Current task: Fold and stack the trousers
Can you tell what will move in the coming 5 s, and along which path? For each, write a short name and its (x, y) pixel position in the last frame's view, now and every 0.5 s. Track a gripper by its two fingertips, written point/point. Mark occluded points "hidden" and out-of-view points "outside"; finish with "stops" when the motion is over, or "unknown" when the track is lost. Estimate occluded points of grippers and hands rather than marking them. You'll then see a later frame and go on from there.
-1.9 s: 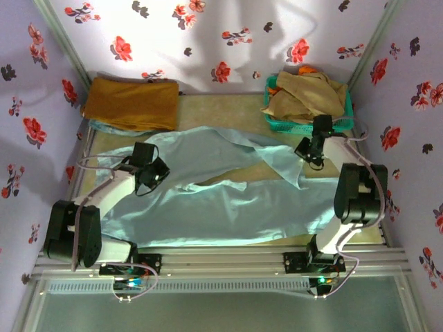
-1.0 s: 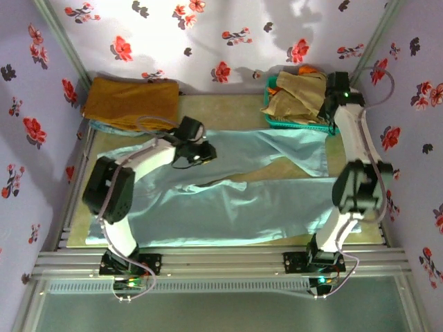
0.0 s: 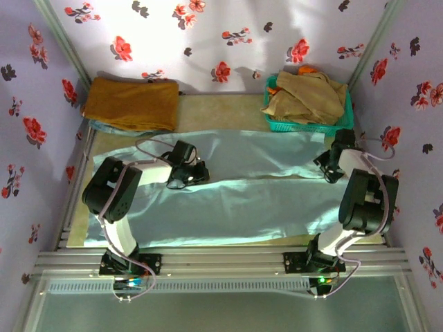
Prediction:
light blue trousers: (216, 190) (217, 190) (218, 190) (219, 188) (220, 184) (219, 182) (219, 176) stops
robot's left gripper: (208, 177)/(208, 177) (214, 178)/(218, 176) (146, 189)/(157, 175) (137, 182)/(145, 169) (129, 177)/(141, 160) (139, 206)/(150, 188) (141, 190)/(152, 173) (120, 193)/(131, 171) (90, 215)/(90, 205) (98, 222)/(99, 218) (98, 208)/(98, 207)
robot's right gripper: (319, 165)/(328, 176) (290, 150)/(290, 151) (301, 164)/(301, 164) (307, 159)/(307, 160) (311, 151)/(315, 157) (303, 193)/(308, 201) (304, 174)/(309, 183) (288, 164)/(296, 172) (280, 167)/(289, 174) (292, 172)/(301, 181) (324, 204)/(328, 214)

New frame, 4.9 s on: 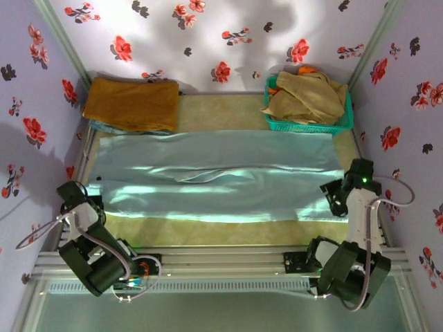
light blue trousers: (219, 177) (221, 177) (221, 176) (217, 168) (214, 169) (208, 172) (200, 174) stops
robot's left gripper: (98, 210)/(98, 209) (98, 202)/(98, 202) (95, 197)/(95, 197) (86, 177)/(86, 177) (75, 169)/(75, 168) (60, 154)/(60, 154) (67, 173)/(67, 173) (67, 177)/(67, 177) (72, 187)/(72, 187) (74, 174)/(74, 174) (76, 172)/(76, 160)
robot's right gripper: (324, 192)/(330, 206) (317, 213)/(320, 224) (319, 220)/(320, 221) (327, 192)/(327, 192) (335, 167)/(335, 168) (342, 151)/(342, 151) (322, 151)/(322, 151) (331, 148)/(331, 149) (334, 166)/(334, 166) (306, 141)/(306, 142) (294, 126)/(297, 129)

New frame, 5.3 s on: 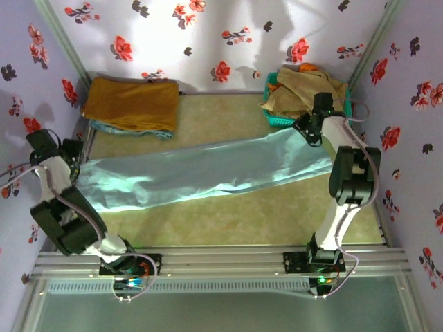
light blue trousers: (201, 172) (200, 172) (217, 166) (221, 165) stops
robot's left gripper: (75, 168)/(78, 148) (130, 195)/(139, 177) (143, 181)/(152, 166) (141, 175)/(152, 159) (178, 190)/(192, 179) (185, 189)/(194, 180) (190, 190)/(196, 183) (187, 194)/(194, 184) (188, 185)/(188, 185) (185, 172)/(185, 172) (185, 180)/(185, 180)
robot's right gripper: (295, 128)/(303, 136) (291, 158)/(291, 158) (306, 172)/(306, 172) (319, 165)/(323, 174) (312, 181)/(314, 188) (315, 178)/(315, 179) (315, 178)/(315, 178) (315, 178)/(315, 178) (315, 177)/(316, 177) (317, 174)/(317, 175) (319, 176)/(320, 177)

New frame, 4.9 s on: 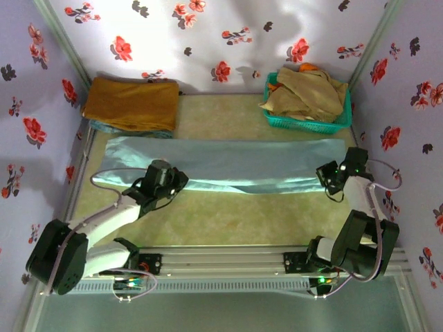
light blue trousers: (224, 165) (223, 167) (223, 168) (223, 169) (223, 169) (222, 169) (222, 169) (212, 171) (197, 177) (194, 181) (194, 181)
robot's left gripper: (186, 177)/(186, 177) (184, 182)/(184, 182) (171, 204)/(185, 192) (180, 174)/(191, 163) (174, 175)/(184, 163) (172, 176)/(182, 165) (171, 177)/(182, 166) (151, 180)/(159, 167) (128, 190)/(131, 175) (143, 171)/(155, 156) (156, 182)/(170, 169)
robot's right gripper: (319, 176)/(319, 176) (318, 179)/(319, 180) (321, 177)/(326, 188) (340, 173)/(345, 190) (348, 179)/(348, 187) (353, 176)/(353, 177) (353, 171)/(355, 185) (283, 162)/(283, 162) (265, 170)/(267, 172) (295, 140)/(312, 146) (308, 168)/(325, 174)

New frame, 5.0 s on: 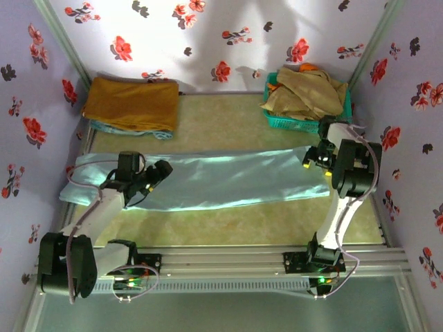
light blue trousers: (194, 181) (194, 181) (208, 180) (188, 180) (179, 180) (176, 180) stops
robot's left gripper: (156, 182)/(170, 169) (157, 179)/(170, 167) (157, 180)/(170, 168) (156, 180)/(170, 168) (153, 181)/(168, 169) (153, 185)/(168, 173) (151, 183)/(167, 170) (159, 179)/(172, 168) (145, 198)/(157, 185) stops
robot's right gripper: (308, 168)/(325, 174) (313, 169)/(313, 169) (330, 159)/(330, 160) (270, 155)/(270, 155) (219, 163)/(220, 163) (204, 169)/(204, 169) (195, 162)/(208, 168) (199, 163)/(213, 165) (191, 166)/(202, 165) (202, 163)/(202, 163) (195, 152)/(201, 153)

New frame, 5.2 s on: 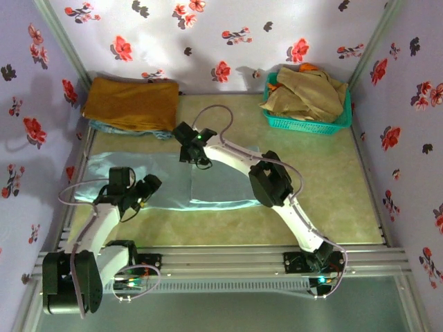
light blue trousers: (174, 180) (174, 180) (174, 180) (174, 180) (174, 180) (185, 179) (240, 172) (242, 170) (226, 170) (220, 170) (217, 171)
robot's left gripper: (145, 197)/(158, 183) (182, 171)/(185, 169) (207, 185)/(207, 185) (205, 186)/(205, 186) (198, 182)/(199, 182) (187, 172)/(188, 172) (168, 166)/(170, 165) (161, 184)/(163, 183) (167, 188)/(167, 188) (168, 187)/(168, 187) (163, 193)/(165, 192)
robot's right gripper: (187, 157)/(200, 159) (233, 147)/(234, 147) (250, 178)/(251, 178) (261, 162)/(273, 168) (254, 176)/(265, 181) (262, 178)/(263, 178) (317, 156)/(318, 157) (302, 137)/(303, 138) (238, 136)/(239, 137) (190, 154)/(191, 154) (165, 167)/(176, 169)

